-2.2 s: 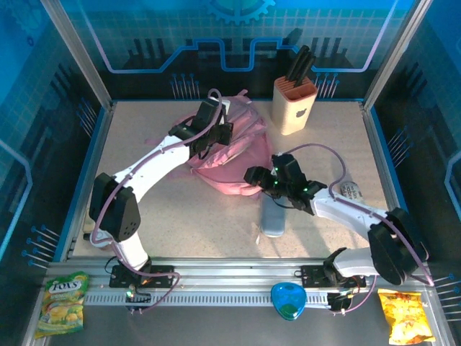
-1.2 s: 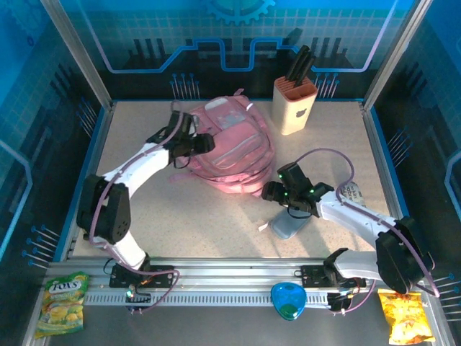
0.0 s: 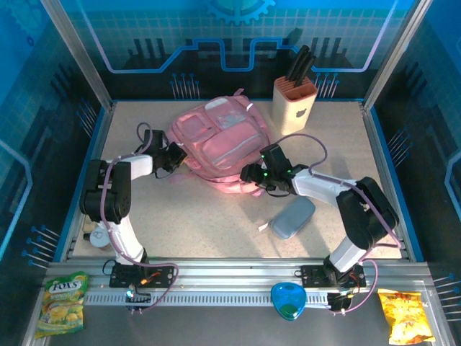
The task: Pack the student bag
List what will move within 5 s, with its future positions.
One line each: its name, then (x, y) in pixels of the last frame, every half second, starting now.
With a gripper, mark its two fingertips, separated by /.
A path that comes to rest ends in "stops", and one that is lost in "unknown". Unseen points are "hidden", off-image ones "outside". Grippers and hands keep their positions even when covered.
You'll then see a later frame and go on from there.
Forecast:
pink backpack: (221, 143) (214, 143) (207, 142) stops
robot's left gripper: (185, 157)/(186, 156) (174, 168)/(175, 168) (179, 169)/(179, 169) (181, 169)/(181, 168) stops
robot's right gripper: (244, 176)/(256, 181) (238, 161)/(251, 165) (233, 169)/(249, 169) (194, 186)/(201, 184) (189, 180)/(197, 178) (194, 175)/(200, 175) (199, 175)/(200, 175) (219, 180)/(220, 180) (217, 178)/(220, 178) (234, 180)/(235, 180) (248, 176)/(249, 176)

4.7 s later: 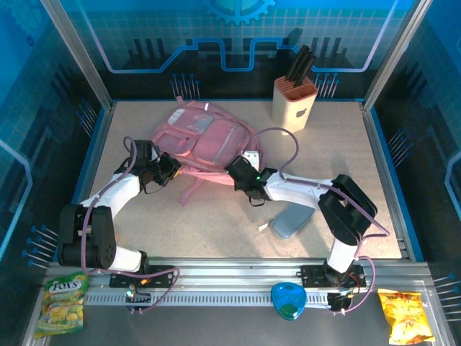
robot's left gripper: (180, 167)/(181, 167) (180, 157)/(181, 155) (169, 166)/(175, 155) (179, 182)/(184, 169) (185, 179)/(187, 174) (187, 177)/(187, 176) (187, 177)/(187, 176) (188, 175)/(188, 175) (184, 162)/(185, 160) (163, 172)/(170, 162) (171, 182)/(181, 172)
robot's right gripper: (248, 176)/(249, 176) (238, 179)/(239, 179) (207, 187)/(207, 187) (203, 188)/(204, 188) (204, 188)/(204, 187) (230, 183)/(230, 183) (230, 183)/(233, 182) (249, 178)/(250, 178) (233, 188)/(233, 187) (200, 194)/(200, 194) (199, 195)/(200, 195)

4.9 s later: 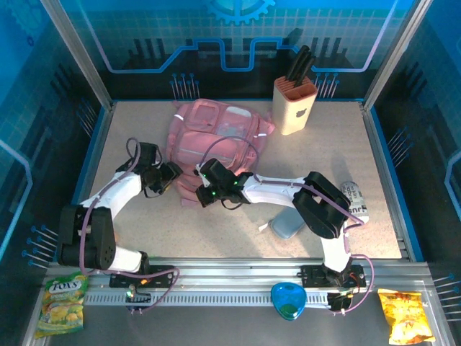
robot's left gripper: (170, 184)/(180, 174) (174, 183)/(180, 178) (177, 181)/(177, 180) (176, 180)/(177, 180) (176, 180)/(177, 180) (174, 186)/(184, 181) (195, 162)/(215, 166) (208, 162)/(219, 177) (212, 162)/(216, 169) (213, 160)/(213, 161) (212, 163)/(212, 164)
robot's right gripper: (199, 195)/(200, 195) (201, 195)/(202, 194) (231, 189)/(232, 189) (254, 172)/(254, 172) (259, 157)/(262, 157) (256, 157)/(269, 157) (255, 161)/(271, 164) (258, 162)/(274, 166) (260, 162)/(276, 166) (251, 158)/(265, 162) (242, 141)/(254, 145)

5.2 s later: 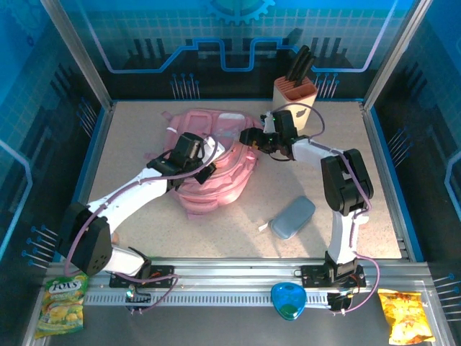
robot's left gripper: (212, 163)/(212, 163) (210, 163)/(210, 163) (210, 164)/(211, 164) (211, 163)/(211, 164) (211, 163)/(211, 163) (212, 164)/(212, 164) (212, 163)/(213, 163) (215, 159)/(215, 159) (222, 156)/(222, 156) (226, 157)/(226, 157) (226, 154)/(227, 154)
robot's right gripper: (240, 139)/(251, 144) (240, 145)/(246, 149) (243, 148)/(247, 150) (243, 146)/(247, 147) (246, 145)/(247, 146) (252, 143)/(252, 143) (253, 145)/(253, 145) (247, 161)/(248, 161) (237, 172)/(237, 172) (230, 176)/(230, 176) (242, 170)/(252, 168)

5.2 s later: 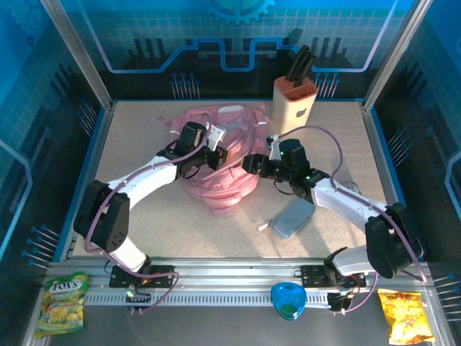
pink backpack: (219, 154) (219, 154) (219, 154) (219, 154) (218, 154) (218, 154) (218, 154) (218, 154) (219, 155) (225, 156) (230, 157)
robot's left gripper: (226, 153)/(227, 154) (225, 154)/(226, 154) (225, 154)/(225, 154) (224, 154)/(225, 155) (214, 156)/(224, 160) (214, 179)/(228, 177) (225, 179)/(234, 177) (227, 177)/(230, 177) (222, 180)/(222, 180) (205, 184)/(205, 184) (223, 184)/(223, 184)
robot's right gripper: (243, 162)/(254, 164) (234, 154)/(241, 162) (242, 152)/(248, 161) (237, 144)/(245, 154) (233, 148)/(238, 155) (233, 150)/(236, 154) (232, 150)/(235, 154) (232, 150)/(235, 153) (236, 152)/(238, 155) (242, 150)/(246, 155) (233, 155)/(240, 163)

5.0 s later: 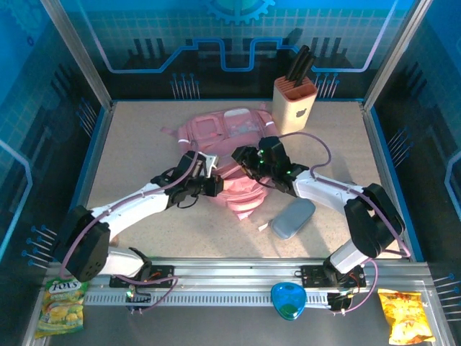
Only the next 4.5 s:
robot's left gripper: (223, 184)/(223, 184) (221, 184)/(221, 184) (206, 182)/(207, 182) (199, 168)/(199, 168) (188, 161)/(191, 160) (159, 149)/(177, 142) (168, 146)/(186, 140) (200, 150)/(222, 152) (211, 154)/(231, 160) (228, 156)/(240, 168)
robot's right gripper: (233, 155)/(240, 164) (238, 160)/(240, 162) (240, 158)/(242, 159) (239, 155)/(241, 156) (232, 149)/(233, 150) (230, 155)/(243, 162) (278, 179)/(299, 188) (283, 208)/(307, 221) (279, 216)/(296, 229) (281, 213)/(294, 221)

